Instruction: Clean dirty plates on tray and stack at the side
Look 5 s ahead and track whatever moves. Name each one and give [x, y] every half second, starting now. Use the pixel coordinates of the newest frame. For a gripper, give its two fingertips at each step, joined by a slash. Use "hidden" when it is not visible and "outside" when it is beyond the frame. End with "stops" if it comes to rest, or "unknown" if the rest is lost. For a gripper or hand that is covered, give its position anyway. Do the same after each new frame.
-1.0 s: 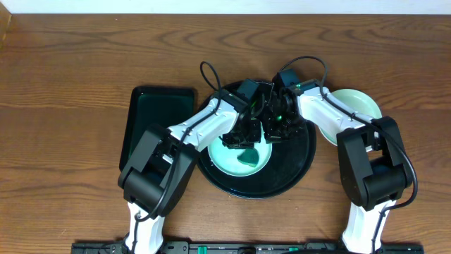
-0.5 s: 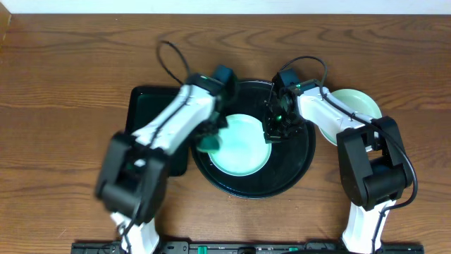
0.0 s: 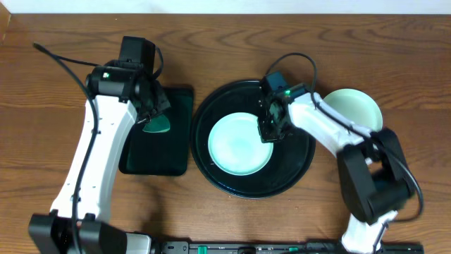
mint green plate: [240, 144] [250, 126] [259, 108] [268, 126] [363, 99] [356, 109] [350, 119] stops
green sponge: [156, 121] [161, 123] [166, 125] [166, 125] [166, 125] [157, 127] [149, 130] [150, 135] [151, 130] stops
robot's left gripper: [149, 110]/[151, 109] [159, 119]/[161, 118] [160, 117]/[162, 117] [160, 117]/[162, 117] [160, 117]/[162, 117] [160, 117]/[162, 116] [146, 121]/[148, 120] [138, 133]/[162, 130] [121, 108]/[149, 100] stops
robot's right gripper: [271, 138]/[271, 138] [281, 108]/[281, 108] [276, 103]/[276, 103] [294, 113]/[294, 113] [396, 116]/[396, 116] [369, 127]/[381, 137] [325, 97]/[356, 106] [318, 102]/[350, 109] [324, 110]/[362, 106] [332, 120]/[374, 111] [317, 141]/[356, 125]

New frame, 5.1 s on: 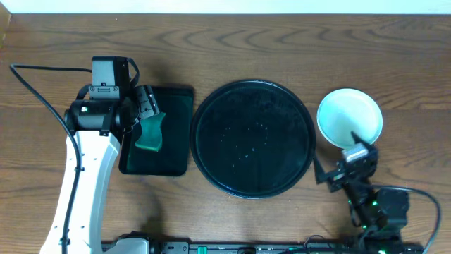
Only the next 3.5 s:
robot's left gripper: [121, 109]/[149, 100] [121, 109]/[149, 100] [121, 109]/[149, 100] [121, 107]/[149, 98] [122, 131]/[151, 127] [128, 146]/[156, 145] stops

